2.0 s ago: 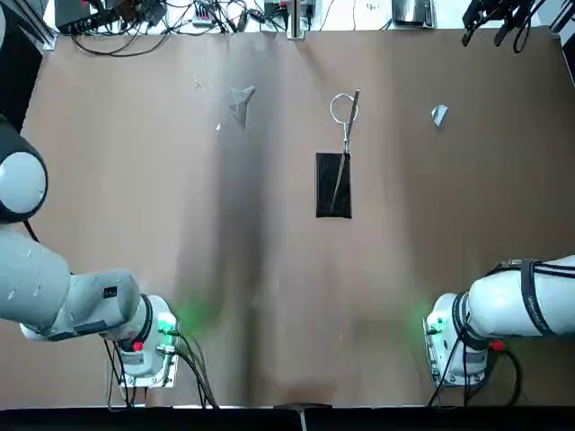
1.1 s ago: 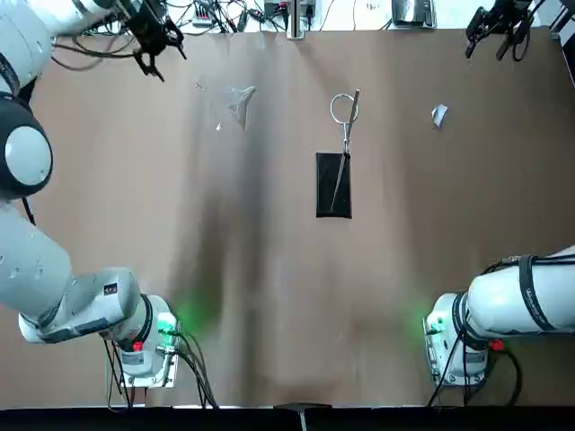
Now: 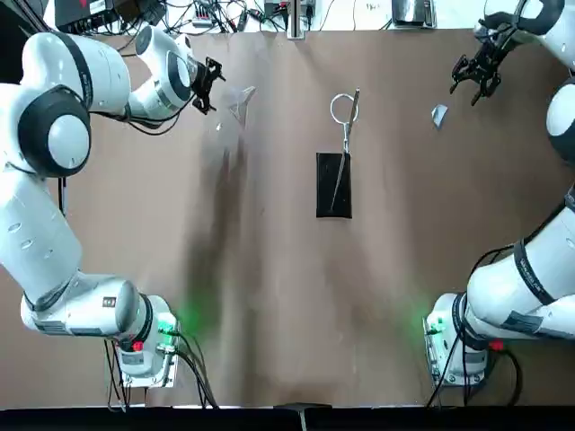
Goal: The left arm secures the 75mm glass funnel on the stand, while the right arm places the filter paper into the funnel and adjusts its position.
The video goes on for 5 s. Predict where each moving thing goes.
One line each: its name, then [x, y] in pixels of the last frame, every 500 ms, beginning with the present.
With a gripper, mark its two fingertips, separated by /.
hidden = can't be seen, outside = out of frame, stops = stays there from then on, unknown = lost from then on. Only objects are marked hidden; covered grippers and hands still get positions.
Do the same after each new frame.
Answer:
clear glass funnel: [241, 102] [241, 102] [241, 102] [240, 101] [241, 99] [239, 94] [235, 84] [225, 79] [233, 82] [233, 79] [237, 74]
white folded filter paper: [439, 115] [439, 115] [439, 115] [439, 115] [439, 114] [438, 114] [438, 114] [437, 114] [437, 115] [438, 104] [444, 91]
left gripper: [216, 110]/[226, 81] [222, 102]/[231, 73] [228, 98]/[237, 71] [233, 93]/[238, 79] [234, 88]/[237, 81] [232, 81]/[235, 78] [228, 71]/[231, 68] [217, 64]/[220, 61] [227, 65]/[230, 62] [227, 63]/[230, 60] [230, 60]/[233, 57]
right gripper: [450, 93]/[473, 105] [443, 97]/[460, 112] [433, 95]/[445, 108] [431, 99]/[441, 110] [432, 99]/[439, 109] [433, 99]/[438, 108] [433, 100]/[438, 108] [435, 106]/[437, 108] [435, 107]/[437, 109] [436, 95]/[438, 96] [440, 81]/[443, 82]

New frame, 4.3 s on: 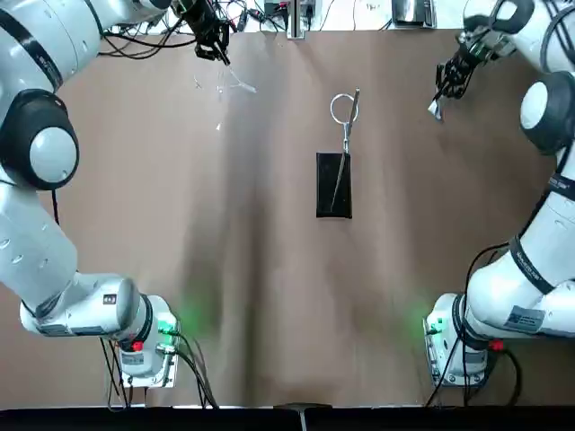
clear glass funnel: [232, 83] [236, 72] [241, 78] [243, 86] [244, 87] [244, 85] [265, 68] [295, 50] [322, 37] [338, 37] [351, 38]
white folded filter paper: [436, 109] [442, 96] [448, 80] [437, 74] [436, 73] [436, 73] [431, 73] [423, 73] [416, 73] [410, 72] [406, 71]
left gripper: [226, 66]/[229, 63] [229, 58]/[231, 55] [234, 64]/[237, 61] [236, 72]/[239, 68] [237, 72]/[241, 68] [238, 70]/[242, 66] [259, 61]/[263, 57] [286, 44]/[290, 39] [310, 32]/[314, 27] [325, 35]/[329, 30] [338, 41]/[342, 35]
right gripper: [434, 99]/[436, 101] [439, 86]/[441, 87] [444, 71]/[447, 71] [431, 66]/[434, 66] [429, 65]/[432, 65] [429, 65]/[432, 65] [425, 64]/[428, 64] [418, 64]/[421, 64] [412, 64]/[415, 64] [406, 63]/[410, 64] [401, 62]/[405, 63]

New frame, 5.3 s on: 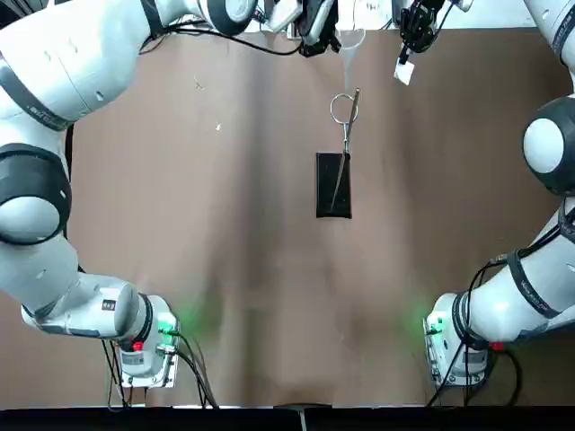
clear glass funnel: [349, 48] [346, 67] [345, 78] [345, 86] [345, 94] [346, 108] stops
white folded filter paper: [403, 72] [403, 71] [399, 70] [393, 74] [386, 78] [385, 78] [380, 77] [358, 83] [345, 101] stops
left gripper: [337, 52]/[341, 47] [335, 75]/[339, 70] [335, 88]/[339, 83] [336, 96]/[339, 90] [336, 103]/[340, 98] [338, 115]/[342, 108] [333, 123]/[346, 100] [306, 113]/[325, 78] [272, 89]/[279, 52] [238, 77]/[238, 39] [200, 64]/[173, 47]
right gripper: [399, 63]/[403, 64] [399, 62]/[403, 63] [394, 61]/[399, 62] [388, 65]/[393, 66] [382, 69]/[386, 70] [380, 69]/[384, 70] [376, 68]/[380, 69] [354, 73]/[358, 74] [341, 91]/[346, 92] [341, 94]/[348, 98] [337, 84]/[355, 94]

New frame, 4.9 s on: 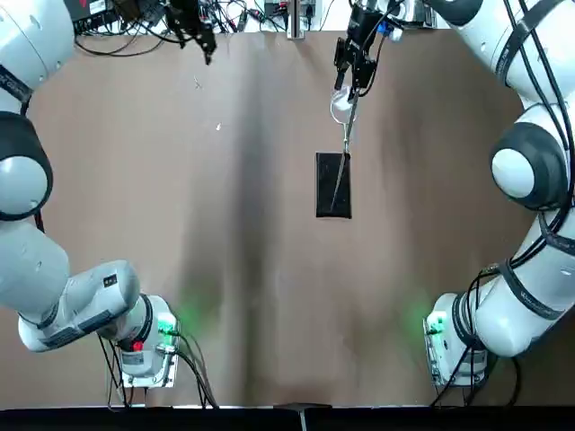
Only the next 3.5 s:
left gripper: [208, 64]/[182, 47] [178, 63]/[150, 49] [166, 55]/[137, 40] [158, 48]/[126, 36] [149, 41]/[116, 33] [144, 36]/[110, 31] stops
right gripper: [337, 89]/[352, 98] [340, 72]/[362, 83] [364, 54]/[382, 75] [395, 47]/[418, 65] [426, 41]/[455, 55] [450, 34]/[482, 45] [458, 26]/[490, 33] [466, 19]/[499, 21]

